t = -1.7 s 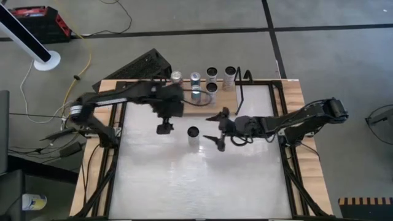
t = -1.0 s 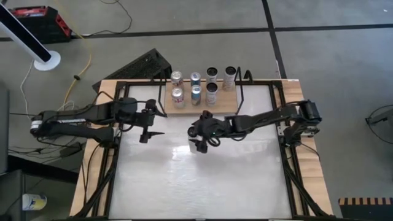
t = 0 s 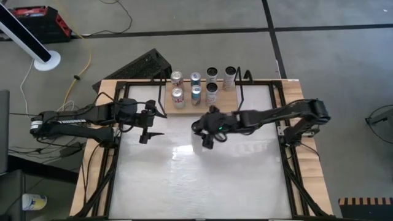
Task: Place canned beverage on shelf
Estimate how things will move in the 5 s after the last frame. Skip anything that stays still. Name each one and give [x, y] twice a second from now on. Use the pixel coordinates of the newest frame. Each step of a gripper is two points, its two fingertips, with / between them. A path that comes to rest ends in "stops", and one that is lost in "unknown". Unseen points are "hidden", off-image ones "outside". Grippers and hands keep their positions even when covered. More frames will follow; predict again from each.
white can with black top: [197, 131] [208, 118] [218, 106] [229, 94] stops
robot's right gripper: [194, 133]/[197, 122] [216, 112]/[220, 102] [222, 97]/[226, 88] [226, 93]/[230, 84] [227, 93]/[231, 84] [227, 93]/[231, 84] [225, 93]/[229, 84] [227, 93]/[231, 84] [227, 95]/[232, 85] [230, 94]/[236, 82] [230, 95]/[236, 82]

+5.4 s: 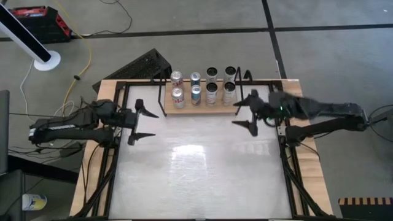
robot's right gripper: [232, 120]/[234, 104] [234, 124]/[236, 110] [238, 126]/[240, 114] [238, 125]/[238, 124] [245, 124]/[245, 123] stops

